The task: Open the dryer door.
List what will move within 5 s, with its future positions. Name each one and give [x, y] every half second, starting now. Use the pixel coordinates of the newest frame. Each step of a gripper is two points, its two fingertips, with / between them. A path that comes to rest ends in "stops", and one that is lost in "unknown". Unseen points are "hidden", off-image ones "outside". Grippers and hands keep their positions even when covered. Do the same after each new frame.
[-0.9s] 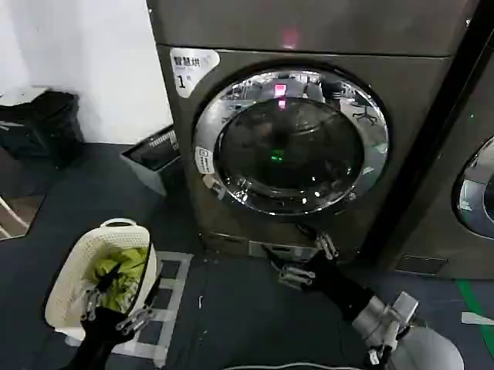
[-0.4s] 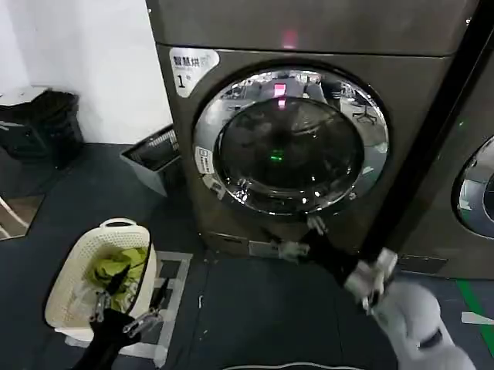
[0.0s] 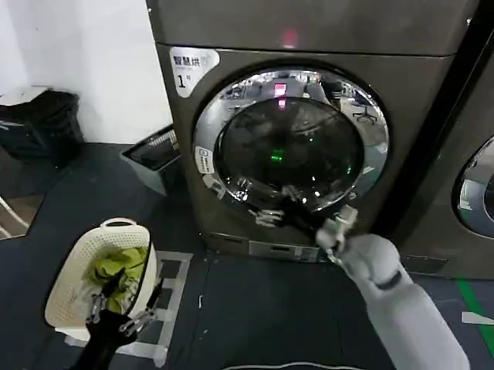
round chrome-rimmed glass dryer door: [291, 143] [291, 143] [291, 143] [290, 145] [289, 150] [289, 163] [293, 178] [299, 190] [306, 200] [335, 221] [381, 239]
robot's left gripper: [126, 277]/[161, 287] [124, 276]/[160, 286] [123, 276]/[159, 285] [127, 275]/[162, 285] [114, 271]/[148, 277] [97, 241]/[126, 248] [113, 219]/[136, 224] [150, 205]/[169, 215] [202, 212]/[218, 229] [242, 237]/[256, 260] [284, 256]/[297, 286]
robot's right gripper: [229, 201]/[249, 183] [206, 191]/[225, 174] [196, 183]/[214, 167] [188, 186]/[206, 170] [188, 212]/[200, 191] [201, 246]/[205, 218] [235, 303]/[225, 266] [272, 309]/[265, 271] [336, 269]/[342, 239] [471, 199]/outside outside

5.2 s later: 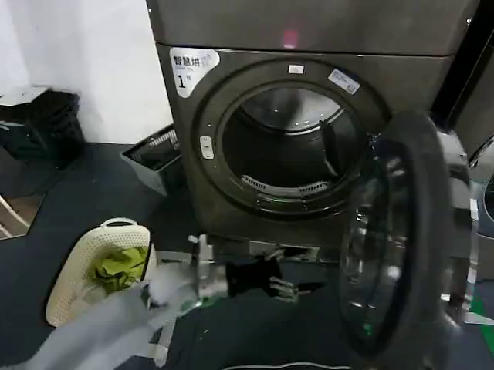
round chrome-rimmed glass dryer door: [411, 244] [433, 244] [443, 245] [445, 245] [452, 244] [468, 241] [472, 240] stops
robot's left gripper: [301, 260]/[315, 291] [340, 251]/[356, 284] [356, 239]/[373, 269] [376, 222]/[397, 251] [385, 203]/[410, 231] [383, 180]/[409, 208] [307, 177]/[331, 200] [227, 201]/[249, 222] [165, 243]/[180, 266] [105, 283]/[114, 310] [75, 302]/[83, 330]

